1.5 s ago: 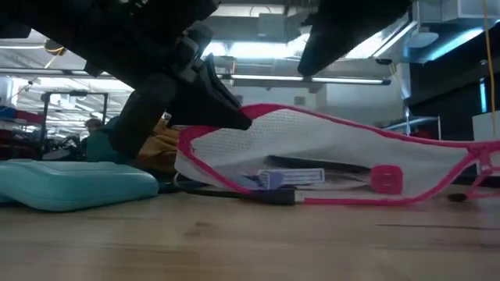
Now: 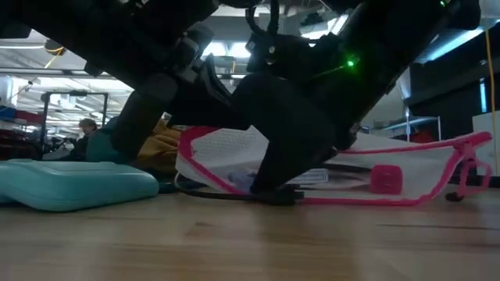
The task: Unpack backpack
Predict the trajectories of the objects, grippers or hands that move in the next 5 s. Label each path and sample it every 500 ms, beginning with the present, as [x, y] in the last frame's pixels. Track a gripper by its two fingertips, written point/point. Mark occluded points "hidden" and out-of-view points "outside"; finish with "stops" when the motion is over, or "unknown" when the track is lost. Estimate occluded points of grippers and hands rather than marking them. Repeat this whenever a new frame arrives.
purple packet: [255, 180] [299, 130] [344, 80] [391, 37] [376, 29] [293, 41] [412, 78] [486, 130] hidden hidden hidden
left gripper: [248, 127]/[252, 119] [247, 129]/[250, 121] [246, 131]/[249, 123] [246, 133]/[249, 125] [246, 133]/[249, 125] [242, 135]/[245, 127] [236, 142]/[239, 135] [237, 143]/[240, 135] [237, 143]/[240, 135] [237, 143]/[240, 135] [247, 126]/[250, 118]
right gripper: [251, 191]/[259, 180] [305, 125]/[315, 125] [359, 59]/[370, 70] [415, 5]/[430, 14] [407, 1]/[420, 3] [322, 9]/[334, 19] [373, 25]/[384, 34] outside outside [401, 39]/[414, 55] [348, 90]/[357, 100]

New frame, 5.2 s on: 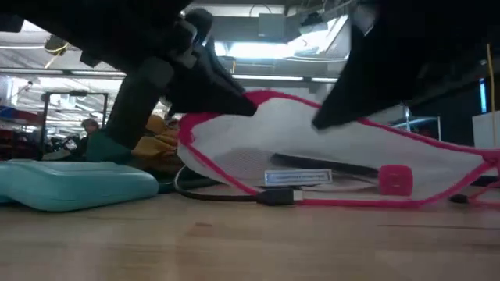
left gripper: [254, 114]/[257, 106] [254, 114]/[258, 106] [259, 110]/[262, 102] [266, 103]/[269, 95] stops
right gripper: [312, 123]/[319, 130] [327, 153]/[331, 151] [349, 161]/[352, 154] [375, 152]/[380, 144] [341, 158]/[346, 150] [307, 165]/[312, 156] [282, 138]/[293, 146] [246, 163]/[257, 177] [230, 171]/[236, 183] [261, 142]/[265, 153] [279, 139]/[285, 141]

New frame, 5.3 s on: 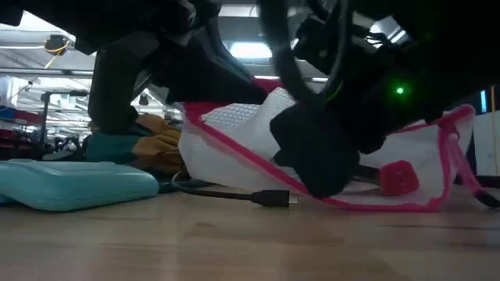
white mesh pouch with pink trim: [316, 148] [307, 144] [291, 146] [284, 146] [298, 148] [305, 149] [306, 152] stops
flat black plastic packet: [327, 166] [314, 162] [297, 158] [292, 155] [313, 146] [379, 132] [382, 136] [384, 140] [398, 124] [426, 35] [432, 120]
pink plastic block: [398, 178] [380, 176] [355, 171] [355, 172] [403, 184] [489, 205] [495, 207] [496, 208] hidden hidden hidden
clear bag with pink coiled cable: [340, 186] [330, 184] hidden hidden [330, 184] [336, 185] stops
small white box with blue label: [303, 179] hidden hidden hidden hidden [289, 177] stops
left gripper: [263, 102]/[266, 94] [263, 104]/[266, 96] [266, 105]/[269, 98] [264, 108]/[267, 100] [259, 108]/[262, 100] [258, 110]/[261, 103] [253, 116]/[257, 108] [252, 116]/[256, 108] [252, 118]/[255, 110] stops
right gripper: [273, 160]/[283, 152] [266, 158]/[275, 144] [254, 156]/[262, 144] [255, 152]/[261, 143] [282, 130]/[288, 124] [314, 82]/[320, 92] [313, 94]/[319, 101] [316, 97]/[322, 104] [326, 79]/[333, 85] [348, 0]/[355, 0] [380, 91]/[386, 99]

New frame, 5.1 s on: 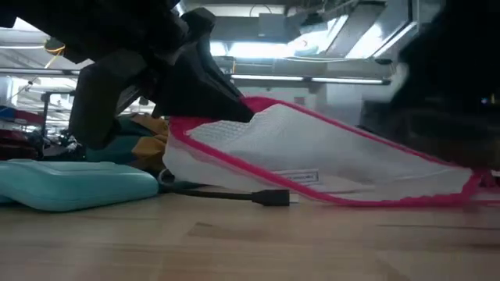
white mesh pouch with pink trim: [305, 156] [302, 161] [297, 163] [299, 147] [304, 138] [307, 138] [295, 137] [278, 137] [264, 139] [255, 141] [252, 141]
flat black plastic packet: [434, 137] [418, 148] [434, 163] [462, 180] [473, 186] stops
clear bag with pink coiled cable: [336, 185] [334, 185] [330, 185] [330, 185] [334, 185] [336, 185] [330, 184] [324, 183] hidden hidden hidden
black USB cable: [225, 194] [225, 194] [216, 194] [211, 194] [211, 194] [211, 194] [210, 195] stops
teal hard case: [72, 185] [72, 185] [63, 184] [58, 183] [58, 183] [58, 183] [58, 183] [58, 183] [57, 184] [54, 184] [52, 184]
left gripper: [250, 121]/[254, 113] [243, 131]/[247, 123] [219, 139]/[223, 131] [214, 117]/[219, 109] [225, 98]/[229, 90] [232, 91]/[236, 83] [232, 91]/[236, 83] [231, 92]/[235, 84] [229, 94]/[233, 87] [227, 101]/[231, 93] [225, 101]/[229, 93]
right gripper: [387, 109]/[392, 119] [380, 143]/[386, 149] [397, 142]/[404, 152] [403, 118]/[412, 126] [341, 51]/[350, 58] [274, 104]/[281, 111] [258, 136]/[267, 138] [254, 154]/[266, 150] [247, 166]/[263, 161] [236, 166]/[253, 161] [232, 166]/[246, 162]

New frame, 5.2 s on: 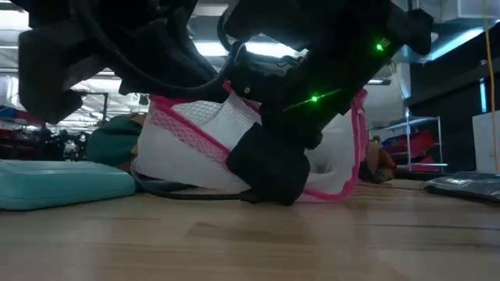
white mesh pouch with pink trim: [250, 140] [258, 139] [255, 139] [244, 142] [237, 143] [235, 143] [240, 142] stops
clear bag with pink coiled cable: hidden hidden hidden hidden hidden hidden hidden [353, 132] [431, 135] [467, 168] [475, 197]
black USB cable: [206, 195] [205, 196] [203, 196] [195, 197] [193, 197] stops
teal hard case: [52, 184] [47, 185] [45, 185] [35, 185] [32, 185] [30, 185] stops
left gripper: [224, 101]/[228, 94] [223, 99]/[227, 91] [222, 99]/[226, 91] [218, 99]/[222, 91] [216, 100]/[220, 92] [216, 101]/[220, 93] [215, 101]/[219, 94] [215, 102]/[219, 94] [215, 106]/[219, 98] stops
right gripper: [230, 166]/[244, 162] [278, 165]/[287, 160] [293, 173]/[301, 167] [271, 172]/[280, 166] [253, 171]/[260, 166] [251, 167]/[257, 166] [277, 140]/[284, 146] [337, 87]/[345, 94] [431, 85]/[441, 91] [465, 92]/[484, 96] [460, 98]/[487, 105]

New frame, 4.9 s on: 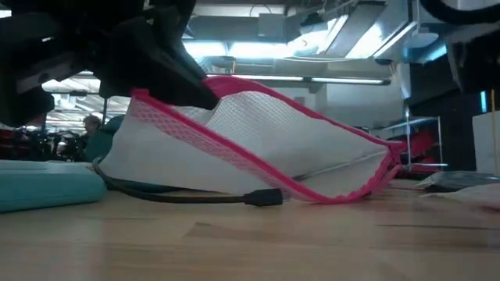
white mesh pouch with pink trim: [242, 144] [242, 144] [242, 144] [237, 146] [237, 145] [237, 143] [238, 140] [228, 139] [215, 137] [213, 147] [224, 164]
black USB cable: [191, 197] [191, 197] [191, 197] [191, 197] [189, 198] [188, 199] [186, 200] [175, 200] [162, 199] [155, 198] [158, 198]
teal hard case: [28, 185] [28, 185] [28, 185] [28, 185] [26, 185] [23, 185] [21, 186] [15, 186] [8, 186] stops
left gripper: [215, 108]/[219, 101] [215, 108]/[219, 101] [217, 105]/[221, 98] [214, 111]/[218, 104] [210, 111]/[214, 103] [206, 109]/[210, 100] [202, 107]/[206, 97] [207, 101]/[211, 91] [214, 95]/[219, 84] [209, 74]/[220, 58] [183, 90]/[200, 67]
right gripper: [456, 86]/[484, 87] [476, 148]/[495, 174] [312, 129]/[322, 141] [229, 148]/[241, 156] [232, 157]/[244, 165] [250, 160]/[259, 168] [267, 163]/[274, 171] [275, 158]/[282, 166] [281, 150]/[288, 159] [290, 155]/[296, 163] [298, 166]/[302, 173]

